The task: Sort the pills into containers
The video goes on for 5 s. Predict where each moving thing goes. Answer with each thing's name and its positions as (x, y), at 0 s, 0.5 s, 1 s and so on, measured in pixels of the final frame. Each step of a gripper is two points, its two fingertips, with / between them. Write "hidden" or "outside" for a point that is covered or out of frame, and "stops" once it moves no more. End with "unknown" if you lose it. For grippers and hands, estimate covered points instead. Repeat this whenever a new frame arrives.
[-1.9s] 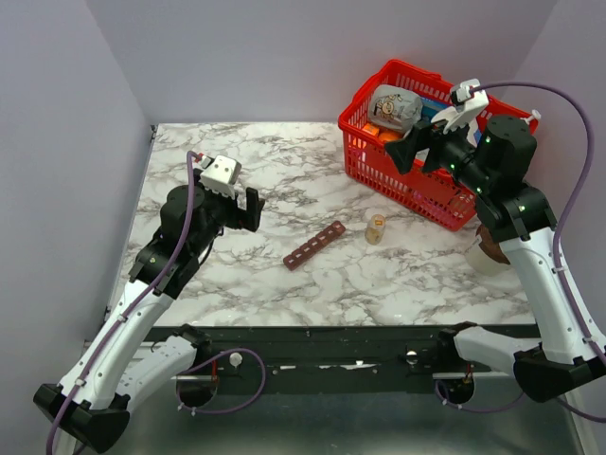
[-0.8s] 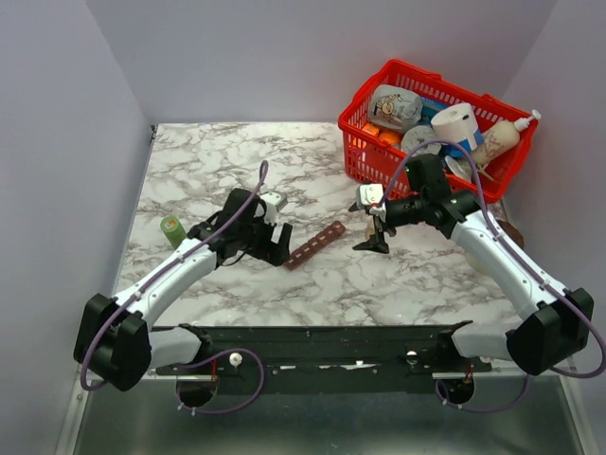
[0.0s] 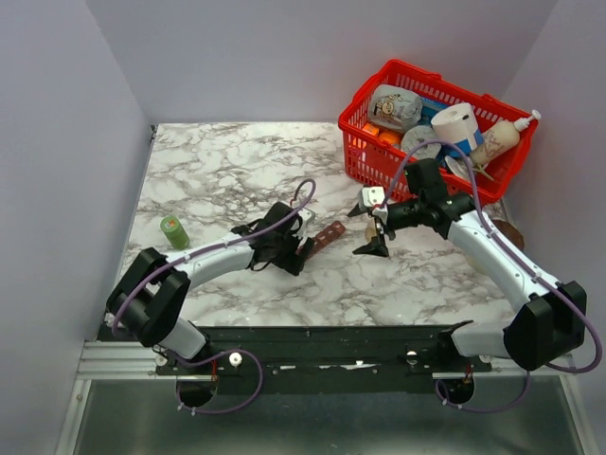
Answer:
robot's left gripper: (281, 255)/(303, 268) (278, 242)/(301, 253) (277, 249)/(297, 253) (280, 262)/(289, 260) (279, 267)/(288, 265) (280, 263)/(290, 261) (283, 264)/(292, 261) (285, 261)/(292, 259) stops
robot's right gripper: (353, 251)/(348, 217) (348, 254)/(339, 223) (335, 253)/(328, 227) (318, 258)/(304, 235) (314, 262)/(301, 242) (313, 258)/(302, 241) (312, 257)/(303, 244) (310, 256)/(303, 244) (311, 255)/(304, 244) (313, 255)/(306, 245) (307, 255)/(299, 240)

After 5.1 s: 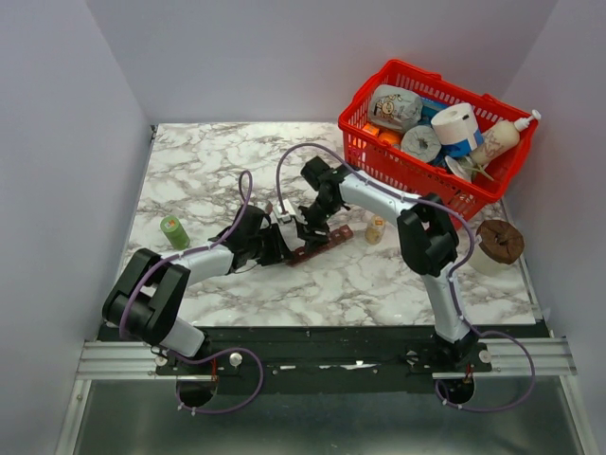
robot's left gripper: (287, 259)/(294, 257) (287, 259)/(294, 257) (287, 259)/(294, 257) (288, 258)/(294, 256) (288, 258)/(295, 256) (288, 258)/(295, 256) (287, 259)/(296, 256) (263, 236)/(285, 232) (172, 243)/(199, 225) (167, 247)/(186, 229) (173, 229)/(188, 222)
robot's right gripper: (307, 252)/(299, 237) (316, 263)/(307, 244) (313, 257)/(305, 240) (311, 253)/(305, 237) (307, 240)/(302, 224) (303, 230)/(301, 215) (304, 230)/(304, 212) (314, 216)/(315, 190) (318, 232)/(318, 203) (318, 236)/(317, 207) (318, 237)/(317, 208)

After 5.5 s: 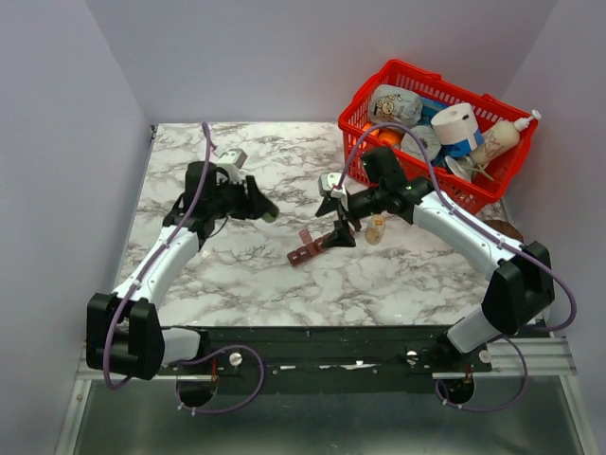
green pill bottle: (262, 206) (307, 206) (308, 210) (305, 209) (299, 206) (301, 206) (304, 202) (306, 200) (305, 202) (304, 199) (300, 204)
robot's left gripper: (260, 203)/(273, 204) (306, 204)/(316, 204) (308, 209)/(319, 207) (304, 207)/(315, 204) (297, 204)/(308, 201) (302, 206)/(313, 202) (309, 199)/(320, 195) (310, 200)/(320, 195) (303, 196)/(315, 190) (307, 197)/(320, 192) (308, 199)/(319, 195)
robot's right gripper: (321, 246)/(316, 216) (317, 232)/(320, 205) (318, 214)/(318, 211) (314, 210)/(314, 210) (310, 233)/(311, 207) (306, 228)/(313, 202) (307, 224)/(314, 205) (309, 223)/(313, 207) (302, 231)/(306, 218) stops

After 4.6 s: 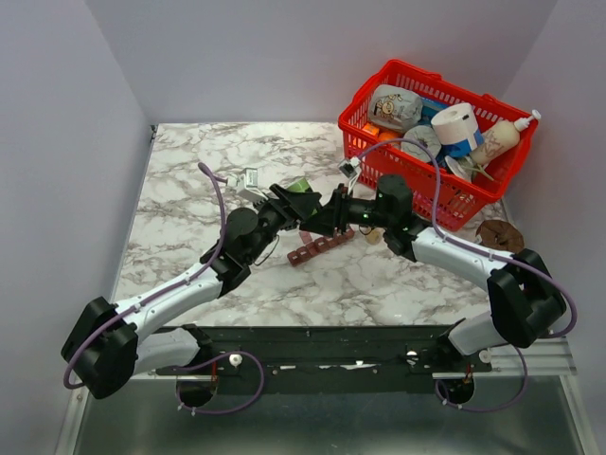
green pill bottle: (304, 198) (298, 206) (295, 220) (304, 241) (309, 245) (308, 241) (305, 236) (305, 229) (309, 234) (310, 245) (307, 247)
robot's left gripper: (308, 198)/(320, 194) (306, 200)/(317, 199) (297, 216)/(309, 226) (310, 238)/(317, 253) (315, 239)/(321, 255) (316, 238)/(321, 253) (295, 227)/(311, 255) (299, 221)/(315, 245) (309, 231)/(316, 247) (313, 259)/(315, 277) (301, 248)/(309, 264)
robot's right gripper: (301, 223)/(306, 218) (300, 230)/(306, 211) (322, 257)/(316, 224) (321, 245)/(315, 216) (317, 245)/(312, 222) (315, 243)/(312, 229) (313, 235)/(312, 222) (310, 229)/(310, 218) (313, 231)/(312, 218) (326, 267)/(315, 244) (314, 247)/(313, 222)

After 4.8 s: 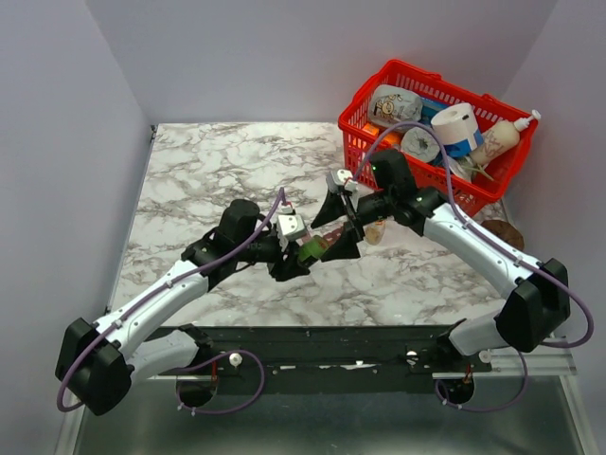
green pill bottle: (310, 252) (303, 240) (303, 247) (304, 251) (304, 247) (302, 240) (305, 249) (305, 251) (302, 245) (299, 241) (299, 247)
robot's left gripper: (306, 255)/(311, 271) (299, 245)/(308, 259) (297, 245)/(307, 259) (307, 262)/(311, 279) (302, 253)/(308, 269) (300, 245)/(309, 260) (303, 252)/(309, 268) (305, 256)/(310, 273) (301, 249)/(309, 265) stops
robot's right gripper: (321, 257)/(312, 227) (306, 238)/(309, 219) (305, 234)/(306, 225) (320, 259)/(310, 242) (318, 255)/(312, 227) (305, 246)/(312, 229) (314, 256)/(309, 240) (319, 268)/(301, 238) (306, 248)/(310, 222) (298, 245)/(304, 229) (301, 250)/(301, 235)

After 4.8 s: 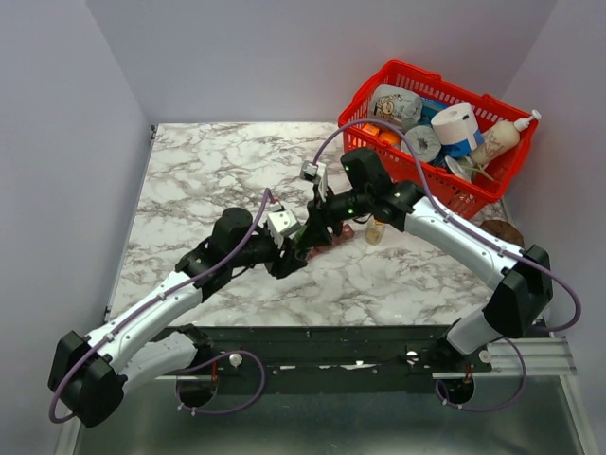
green pill bottle: (299, 241) (298, 257) (302, 253) (298, 248) (296, 246) (298, 250) (301, 252) (300, 249) (297, 244) (296, 245) (299, 253)
robot's left gripper: (299, 247)/(308, 262) (301, 259)/(306, 276) (300, 258)/(305, 275) (296, 252)/(303, 268) (296, 250)/(303, 265) (301, 257)/(305, 274) (301, 257)/(305, 274) (299, 253)/(304, 269) (296, 248)/(302, 264) (295, 246)/(303, 262) (300, 261)/(304, 277)
robot's right gripper: (299, 245)/(303, 232) (307, 263)/(300, 245) (313, 268)/(296, 237) (303, 251)/(307, 225) (299, 245)/(304, 235) (309, 259)/(301, 240) (309, 261)/(298, 240) (309, 264)/(301, 231) (300, 251)/(303, 226) (300, 243)/(303, 231) (311, 259)/(299, 243)

